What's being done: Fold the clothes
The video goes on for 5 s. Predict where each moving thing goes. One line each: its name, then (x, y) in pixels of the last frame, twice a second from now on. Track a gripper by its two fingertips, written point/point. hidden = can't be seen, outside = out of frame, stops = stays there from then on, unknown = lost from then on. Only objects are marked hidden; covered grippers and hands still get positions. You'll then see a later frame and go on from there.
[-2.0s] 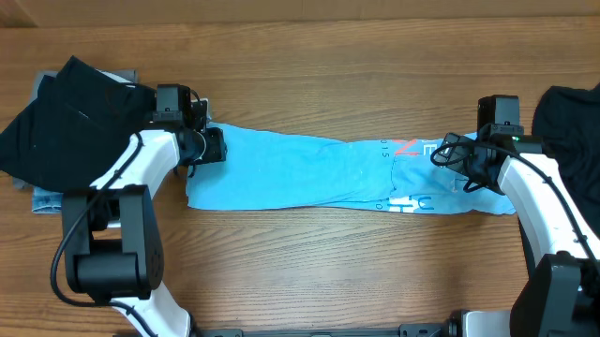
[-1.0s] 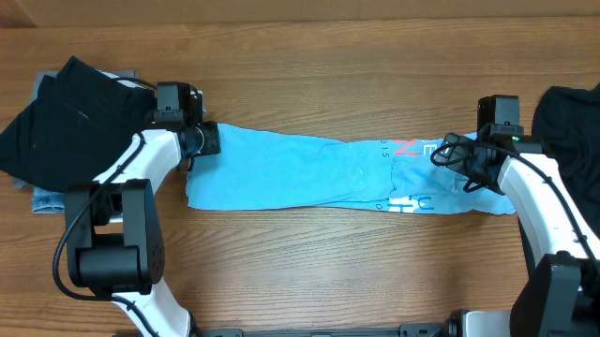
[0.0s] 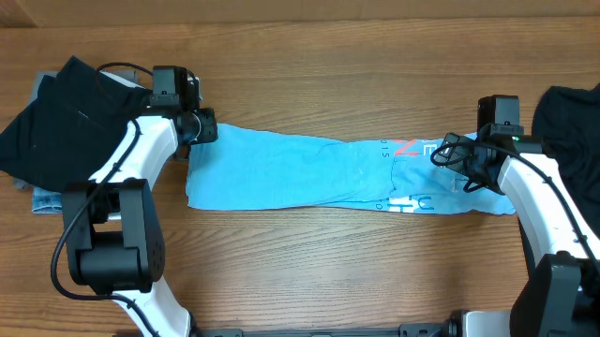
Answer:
robot's left gripper: (198, 131)/(212, 129) (199, 135)/(212, 133) (200, 137)/(213, 135) (200, 140)/(214, 137) (202, 141)/(214, 139) (211, 140)/(213, 139) (212, 137)/(213, 137) (203, 121)/(206, 120) (197, 130)/(211, 129) (205, 137)/(211, 136) (199, 141)/(214, 140)

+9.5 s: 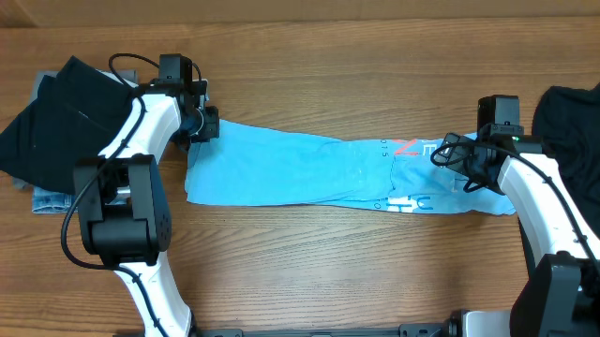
light blue printed t-shirt: (339, 170) (339, 170) (339, 169) (338, 168) (337, 168) (337, 168) (337, 168) (337, 168) (337, 168) (323, 166) (296, 160)
robot's left gripper: (208, 134)/(208, 134) (206, 127)/(206, 127) (204, 119)/(204, 119) (199, 115)/(202, 115) (197, 111)/(204, 110) (209, 152)/(215, 150) (178, 163)/(219, 150) (175, 168)/(213, 154) (200, 164)/(203, 162) (191, 148)/(191, 148) (152, 119)/(153, 119)
robot's right gripper: (444, 159)/(487, 177) (444, 159)/(486, 177) (444, 159)/(486, 177) (444, 159)/(486, 177) (444, 159)/(486, 177) (444, 159)/(486, 177) (434, 156)/(474, 174) (426, 158)/(465, 177) (425, 159)/(463, 178) (419, 159)/(456, 177) (409, 153)/(446, 168)

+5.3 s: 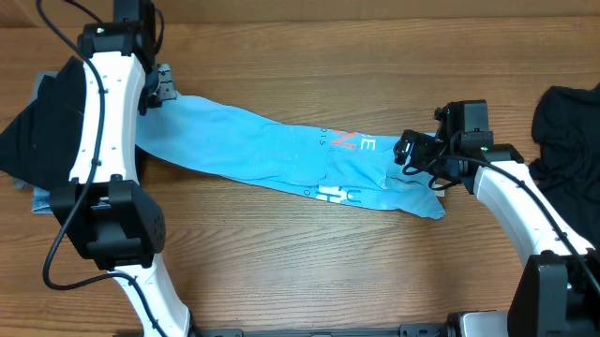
light blue printed t-shirt: (285, 156) (303, 160) (318, 164) (333, 167) (337, 166) stops
robot's left gripper: (150, 105)/(150, 105) (195, 101)/(195, 101) (223, 104)/(224, 104) (279, 110)/(281, 111) (318, 135)/(320, 136) (333, 139)/(358, 151) (306, 137)/(319, 138) (247, 128)/(276, 123) (247, 139)/(276, 135) (241, 138)/(271, 136) (240, 137)/(271, 135)
robot's right gripper: (397, 151)/(435, 163) (409, 164)/(449, 177) (440, 176)/(480, 196) (440, 177)/(480, 197) (440, 177)/(480, 197) (440, 177)/(480, 197) (436, 177)/(476, 197) (419, 171)/(456, 186) (414, 185)/(441, 195) (426, 195)/(452, 208) (429, 210)/(434, 213)

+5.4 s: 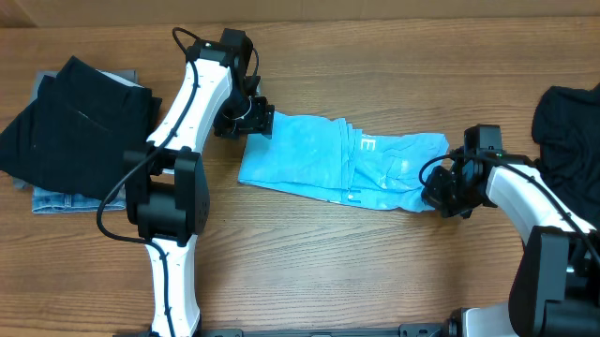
light blue printed t-shirt: (339, 164) (339, 164) (339, 164) (331, 163) (307, 159) (302, 158) (320, 164) stops
robot's left gripper: (240, 137)/(270, 135) (239, 138)/(271, 136) (239, 151)/(270, 149) (251, 157)/(252, 157) (213, 126)/(213, 126) (249, 105)/(250, 106) (318, 126)/(321, 128) (345, 159)/(347, 160) (344, 153)/(350, 157) (229, 111)/(250, 106) (176, 124)/(218, 104)
robot's right gripper: (426, 200)/(426, 200) (424, 189)/(424, 189) (413, 191)/(430, 201) (417, 187)/(439, 200) (423, 175)/(449, 189) (437, 174)/(468, 194) (444, 173)/(479, 198) (444, 173)/(480, 198) (434, 172)/(458, 188) (371, 156)/(389, 160) (329, 162)/(351, 165)

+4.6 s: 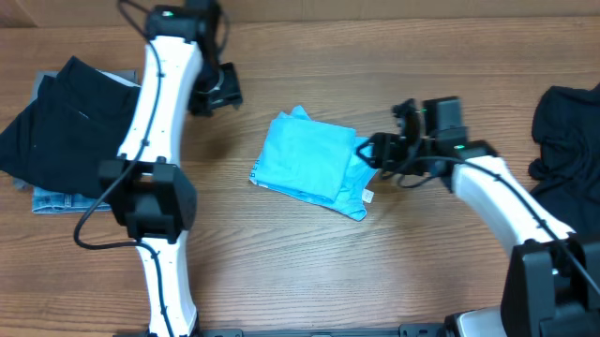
light blue printed t-shirt: (317, 163) (317, 163) (317, 163) (317, 163) (323, 160) (330, 160) (335, 161) (340, 163) (347, 165) stops
robot's left gripper: (212, 115)/(236, 107) (176, 124)/(218, 104) stops
robot's right gripper: (358, 154)/(376, 157) (330, 164)/(351, 167) (336, 161)/(360, 165) (340, 160)/(353, 164) (353, 158)/(353, 158) (368, 157)/(368, 157) (382, 163)/(382, 163) (389, 166)/(389, 166) (398, 168)/(398, 168) (399, 169)/(410, 174) (393, 139)/(396, 140)

